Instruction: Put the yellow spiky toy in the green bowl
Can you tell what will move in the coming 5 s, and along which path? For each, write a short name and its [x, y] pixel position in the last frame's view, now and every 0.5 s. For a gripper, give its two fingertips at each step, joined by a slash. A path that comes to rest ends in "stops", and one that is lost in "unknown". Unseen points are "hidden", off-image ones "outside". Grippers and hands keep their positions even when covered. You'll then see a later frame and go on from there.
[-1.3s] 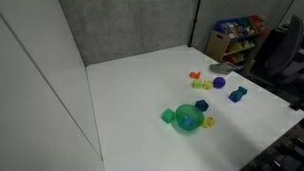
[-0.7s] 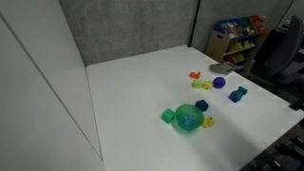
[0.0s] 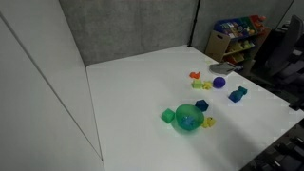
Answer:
gripper: outside/[292, 63] [280, 62]/[266, 68] [260, 68]/[246, 71] [239, 72]/[225, 74] [227, 69]/[214, 71] [226, 70]/[214, 72] [222, 73]/[210, 75] [218, 78]/[207, 80] [214, 80]/[204, 82] [210, 80]/[205, 80] [208, 80]/[208, 80]

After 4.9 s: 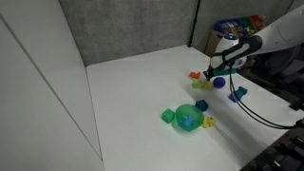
yellow spiky toy: [207, 85] [207, 85] [207, 85] [207, 86] [206, 84] [205, 79] [203, 77] [204, 87] [202, 98] [193, 113] [191, 116]
gripper: [208, 80]/[208, 80] [210, 79]/[207, 79] [216, 81]/[207, 83] [213, 83]/[208, 83] [208, 81]/[207, 82] [208, 75]/[206, 75] [205, 72]/[203, 72] [205, 82]/[204, 83] [204, 93]/[203, 94] [208, 95]/[202, 98] [218, 82]/[207, 86]

